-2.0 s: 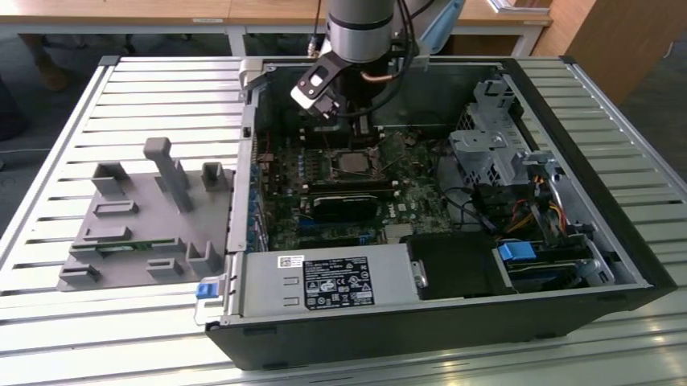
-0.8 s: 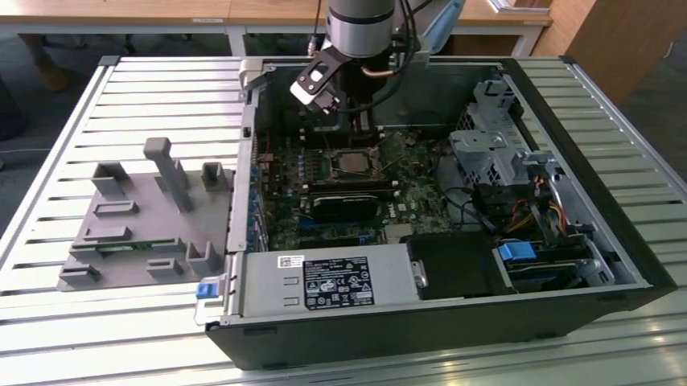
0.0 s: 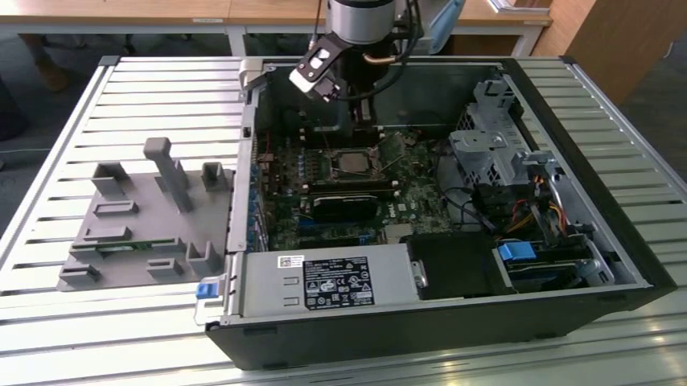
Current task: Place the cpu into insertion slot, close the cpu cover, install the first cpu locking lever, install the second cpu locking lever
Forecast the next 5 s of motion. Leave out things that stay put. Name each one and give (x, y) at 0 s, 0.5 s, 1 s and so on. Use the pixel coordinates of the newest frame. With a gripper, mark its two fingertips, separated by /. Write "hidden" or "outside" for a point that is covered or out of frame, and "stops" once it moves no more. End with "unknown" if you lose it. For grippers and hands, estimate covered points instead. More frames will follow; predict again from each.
gripper: (358, 140)/(358, 140) (359, 136)/(358, 136) (359, 141)/(359, 141) (362, 142)/(362, 142) (364, 142)/(364, 142) (366, 142)/(366, 142) (369, 142)/(369, 142) (371, 142)/(371, 141) (373, 139)/(372, 139) (377, 139)/(377, 138) (385, 138)/(385, 137)

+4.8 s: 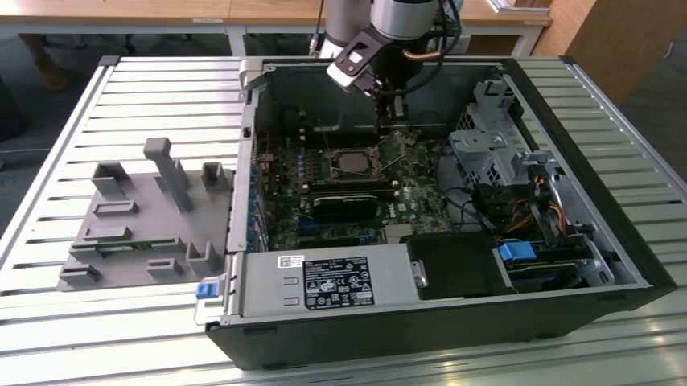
gripper: (381, 138)/(381, 138) (389, 137)/(389, 137) (395, 137)/(394, 136) (399, 137)/(398, 137) (402, 138)/(402, 138) (403, 138)/(403, 138) (406, 138)/(406, 138) (409, 139)/(408, 138) (411, 139)/(410, 139) stops

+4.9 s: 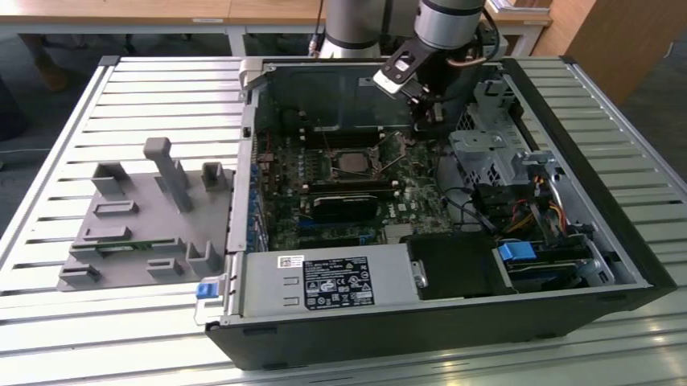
gripper: (414, 141)/(413, 140) (414, 144)/(413, 144) (411, 145)/(411, 145) (410, 145)/(410, 145) (407, 145)/(407, 145) (405, 145)/(405, 145) (403, 145)/(403, 145) (402, 145)/(402, 145) (400, 145)/(399, 145) stops

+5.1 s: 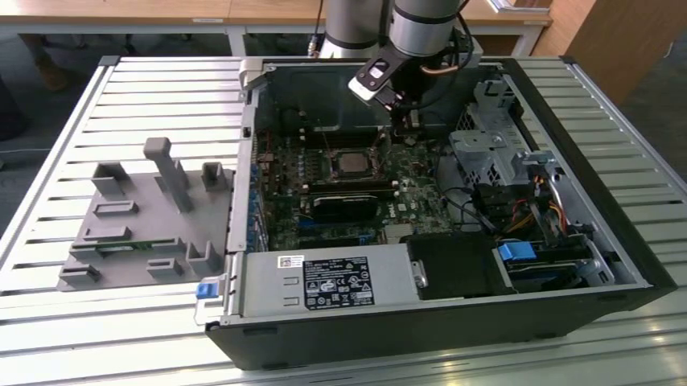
metal CPU socket cover: (380, 149) (378, 148) (376, 148) (374, 148) (365, 154) (357, 160) stops
gripper: (395, 146)/(395, 145) (391, 146)/(391, 145) (387, 146)/(387, 146) (384, 147)/(384, 146) (382, 148)/(382, 148) (380, 151)/(380, 151) (372, 152)/(372, 152) (365, 152)/(365, 152) (361, 153)/(361, 153) (357, 153)/(357, 153) (355, 154)/(355, 153)

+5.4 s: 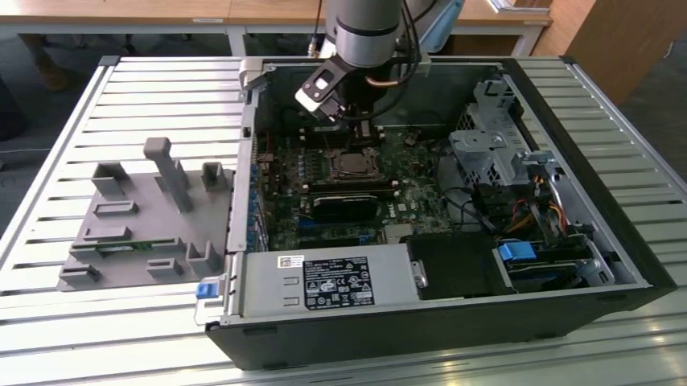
gripper: (354, 154)/(354, 153) (353, 154)/(353, 153) (353, 153)/(353, 153) (354, 150)/(354, 150) (354, 147)/(354, 147) (354, 145)/(354, 144) (355, 138)/(355, 138) (356, 132)/(356, 132) stops

